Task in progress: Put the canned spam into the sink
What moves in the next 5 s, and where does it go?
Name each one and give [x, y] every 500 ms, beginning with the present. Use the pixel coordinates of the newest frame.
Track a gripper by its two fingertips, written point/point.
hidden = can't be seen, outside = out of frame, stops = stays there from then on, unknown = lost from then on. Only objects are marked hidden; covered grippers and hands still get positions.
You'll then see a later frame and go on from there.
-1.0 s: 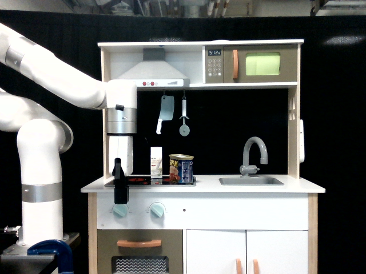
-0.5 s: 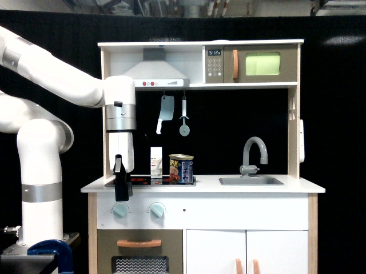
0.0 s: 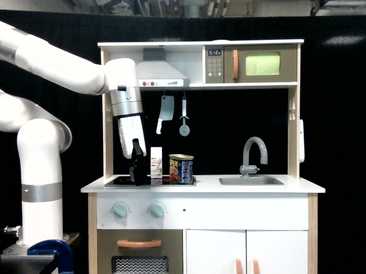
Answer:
gripper: [139, 179]/[145, 183] [152, 164]/[169, 167] [172, 160]/[201, 162] [177, 160]/[207, 161] [185, 165]/[216, 163] [187, 164]/[217, 166] [186, 161]/[214, 164] [184, 159]/[212, 163] [181, 160]/[208, 163] [178, 159]/[204, 163] [174, 159]/[200, 163]

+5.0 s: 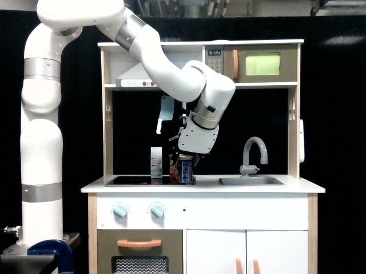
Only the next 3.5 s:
blue spam can: [181, 169] [179, 169] [182, 167] [216, 164] [235, 163] [234, 170] [240, 173] [245, 180]
gripper: [174, 159]/[200, 163] [181, 163]/[186, 164] [190, 161]/[190, 161] [218, 159]/[218, 159] [237, 160]/[237, 160] [240, 164]/[240, 164] [236, 163]/[255, 166] [227, 158]/[252, 161]

